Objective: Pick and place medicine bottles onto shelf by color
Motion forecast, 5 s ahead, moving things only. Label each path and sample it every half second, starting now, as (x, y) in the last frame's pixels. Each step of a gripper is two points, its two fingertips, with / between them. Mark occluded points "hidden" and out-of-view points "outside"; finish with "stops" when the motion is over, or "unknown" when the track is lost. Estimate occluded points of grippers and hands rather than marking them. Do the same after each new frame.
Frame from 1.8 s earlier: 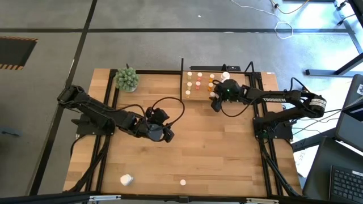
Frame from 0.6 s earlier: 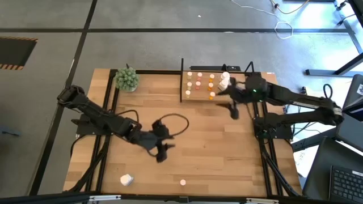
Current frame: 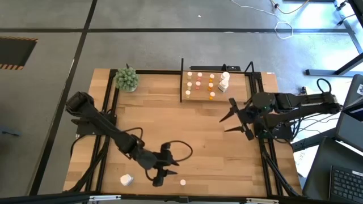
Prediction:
robot's left gripper: (179, 166)/(177, 174) (180, 175)/(179, 182) (178, 176)/(177, 183) (170, 177)/(171, 185) (178, 180)/(178, 186) (180, 176)/(181, 183) (182, 178)/(182, 185) (183, 177)/(183, 184) (184, 178)/(184, 184) (185, 177)/(186, 184) (186, 175)/(186, 182)

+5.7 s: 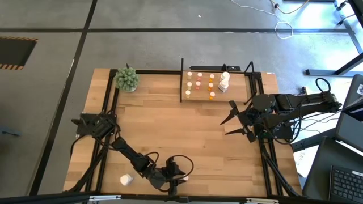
pink bottle with white cap: (185, 178) (186, 177) (187, 175) (188, 175) (190, 169) (194, 154) (197, 140) (198, 134) stops
robot's left gripper: (186, 175)/(187, 181) (187, 174)/(188, 181) (187, 175)/(188, 179) (188, 176)/(188, 179) (191, 174)/(191, 177) (191, 155)/(191, 158) (198, 140)/(199, 144) (198, 134)/(199, 137) stops
robot's right gripper: (225, 134)/(220, 125) (225, 134)/(220, 125) (225, 134)/(220, 125) (225, 134)/(220, 125) (225, 134)/(220, 125) (225, 134)/(220, 125) (223, 136)/(218, 127) (210, 133)/(207, 124) (202, 136)/(198, 128) (200, 137)/(196, 129) (198, 138)/(194, 129)

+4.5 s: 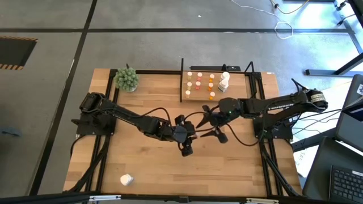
pink bottle with white cap: (196, 134) (196, 134) (196, 134) (196, 133) (196, 132) (198, 126) (200, 109) (199, 96) (199, 93) stops
robot's left gripper: (196, 134)/(197, 137) (196, 133)/(197, 137) (196, 133)/(197, 137) (197, 133)/(198, 137) (197, 131)/(199, 135) (196, 131)/(198, 137) (194, 128)/(196, 133) (195, 122)/(197, 127) stops
robot's right gripper: (200, 137)/(196, 129) (198, 138)/(194, 129) (197, 137)/(195, 131) (197, 136)/(195, 131) (197, 136)/(195, 131) (197, 133)/(196, 129) (197, 115)/(197, 111) (197, 96)/(199, 93) stops

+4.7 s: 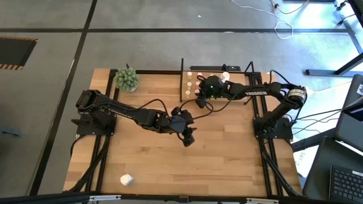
robot's left gripper: (195, 123)/(197, 128) (195, 123)/(197, 128) (195, 123)/(197, 128) (194, 124)/(196, 130) (181, 135)/(183, 141) (154, 162)/(157, 167) (127, 176)/(131, 181) (124, 178)/(129, 182) (126, 177)/(130, 181) (129, 183)/(132, 188) (122, 195)/(125, 200)
robot's right gripper: (196, 94)/(198, 91) (195, 97)/(198, 92) (195, 96)/(198, 91) (199, 90)/(202, 84) (208, 107)/(208, 99) (214, 125)/(210, 117) (224, 137)/(217, 130) (225, 137)/(217, 130) (225, 137)/(217, 130) (225, 137)/(217, 130) (221, 134)/(215, 126)

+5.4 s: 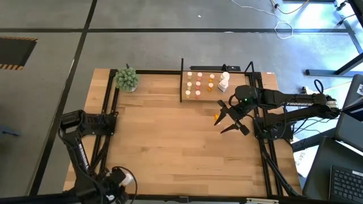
white square bottle: (127, 179) (130, 176) (138, 169) (142, 166) (145, 164) (148, 162) (151, 161) stops
robot's left gripper: (121, 183)/(125, 187) (124, 175)/(128, 179) (133, 166)/(137, 170) (131, 173)/(135, 178) (134, 171)/(137, 176) (141, 163)/(144, 167) (145, 160)/(148, 165) (145, 157)/(148, 162) (144, 160)/(147, 165) (139, 155)/(142, 160) (145, 160)/(148, 164)

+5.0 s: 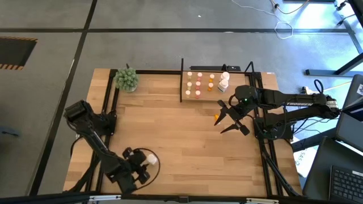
white square bottle: (151, 160) (163, 157) (174, 149) (178, 145) stops
robot's left gripper: (145, 160)/(148, 164) (158, 156)/(160, 161) (172, 147)/(175, 152) (173, 145)/(176, 150) (166, 134)/(169, 139) (153, 127)/(155, 133) stops
robot's right gripper: (220, 133)/(214, 126) (220, 133)/(214, 126) (220, 133)/(214, 126) (218, 132)/(213, 124) (210, 125)/(206, 118) (197, 128)/(193, 121) (189, 140)/(184, 134) (187, 144)/(181, 137) (182, 147)/(177, 140) stops

